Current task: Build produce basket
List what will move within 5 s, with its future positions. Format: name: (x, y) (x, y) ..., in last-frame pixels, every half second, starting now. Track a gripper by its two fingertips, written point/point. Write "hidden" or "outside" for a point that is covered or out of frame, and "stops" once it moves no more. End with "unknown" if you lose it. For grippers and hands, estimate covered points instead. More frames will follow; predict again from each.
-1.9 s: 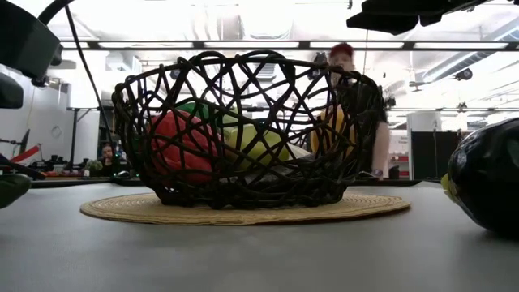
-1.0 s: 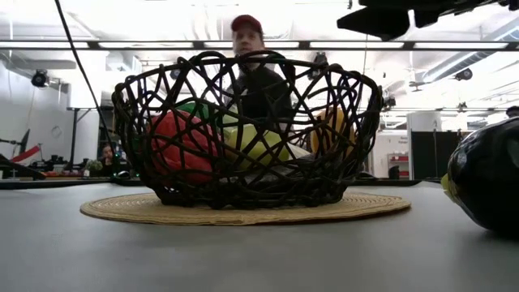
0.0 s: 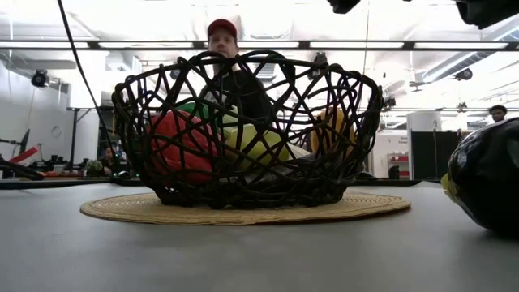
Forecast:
dark green cucumber: hidden hidden hidden hidden hidden hidden hidden hidden hidden (327, 60) (329, 96)
robot's right gripper: outside outside outside outside outside outside outside (290, 9)/(288, 15) (335, 56)/(332, 63) (375, 89)/(370, 92) (377, 85)/(368, 88)

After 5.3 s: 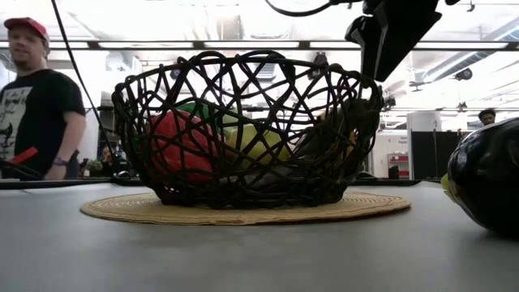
yellow star fruit: hidden hidden hidden hidden hidden hidden hidden hidden (137, 1) (191, 6) (246, 30)
robot's left gripper: outside outside outside outside (43, 41)/outside outside outside outside outside outside (227, 28)/(227, 28)
robot's right gripper: (378, 81)/(367, 86) (374, 67)/(363, 72) (372, 60)/(361, 66) (350, 12)/(339, 19) (347, 1)/(334, 10) (348, 11)/(335, 19) (350, 17)/(337, 25) (350, 19)/(337, 28) (353, 27)/(340, 34) (354, 28)/(340, 35) (361, 18)/(347, 26)

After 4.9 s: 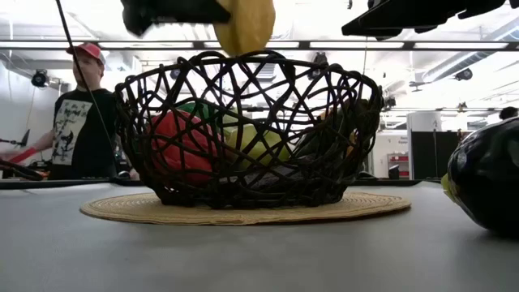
yellow star fruit: (245, 22) (248, 63) (251, 89) (253, 113) (254, 124) stops
robot's left gripper: (225, 16)/(226, 15) (222, 68)/(223, 67) (234, 100)/(235, 100) (229, 98)/(237, 94) (232, 62)/(238, 53) (233, 29)/(238, 18) (233, 30)/(237, 20) (233, 31)/(237, 21) (233, 30)/(237, 21) stops
robot's right gripper: (359, 23)/(345, 30) (364, 18)/(350, 26) (364, 18)/(350, 26) (365, 20)/(351, 28) (365, 22)/(351, 30) (364, 21)/(351, 30) (362, 15)/(350, 27) outside outside outside outside/(487, 40)

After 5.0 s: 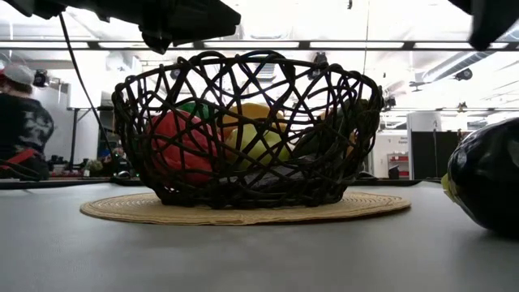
glossy dark eggplant: (490, 176) (490, 176) (487, 177) (503, 150) hidden hidden (294, 1) (294, 1) (291, 3) (289, 5) (267, 64)
robot's left gripper: (234, 27)/(238, 18) (231, 15)/(235, 6) outside outside outside outside outside outside outside outside (266, 62)/(273, 45)
robot's right gripper: outside/(487, 40) outside/(490, 111) outside/(491, 168) outside outside outside outside outside outside outside (337, 1)/outside

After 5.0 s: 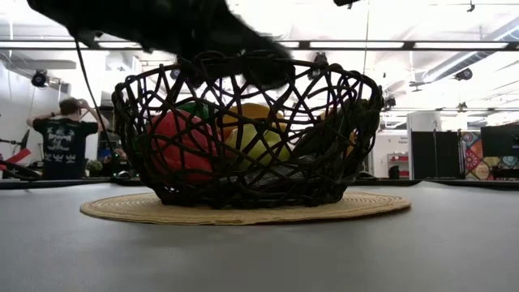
glossy dark eggplant: (267, 64) (249, 86) (251, 140) (270, 146) stops
robot's left gripper: (266, 62)/(273, 45) (256, 81)/(254, 64) (251, 93)/(248, 74) outside (159, 16)/outside (142, 38)/(122, 22) (148, 50)/(140, 41) (152, 74)/(149, 69) (152, 78)/(154, 71) (156, 93)/(158, 85) (158, 125)/(159, 125)
robot's right gripper: (337, 1)/outside (345, 0)/outside (349, 16)/outside (333, 57)/(330, 39) (256, 18)/(243, 24) (322, 14)/(305, 26) (383, 2)/(367, 15) (400, 14)/(393, 23) (402, 35)/(396, 43) (399, 52)/(392, 60) (403, 93)/(393, 94)

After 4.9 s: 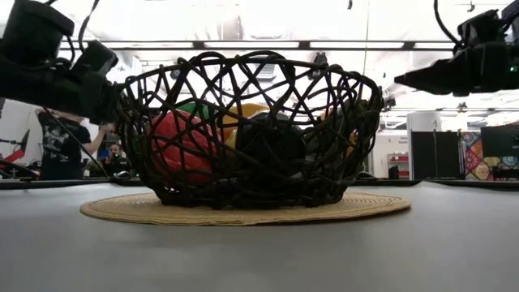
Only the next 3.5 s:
dark green cucumber: (329, 135) (329, 135) (330, 135) (336, 135) stops
black wicker basket: (248, 130) (248, 130) (249, 130) (255, 130) stops
round woven placemat: (246, 207) (246, 207) (247, 207) (253, 207) stops
robot's left gripper: (158, 118)/(159, 116) (153, 155)/(152, 163) (148, 182)/(143, 198) (158, 175)/(155, 189) (162, 168)/(161, 180) stops

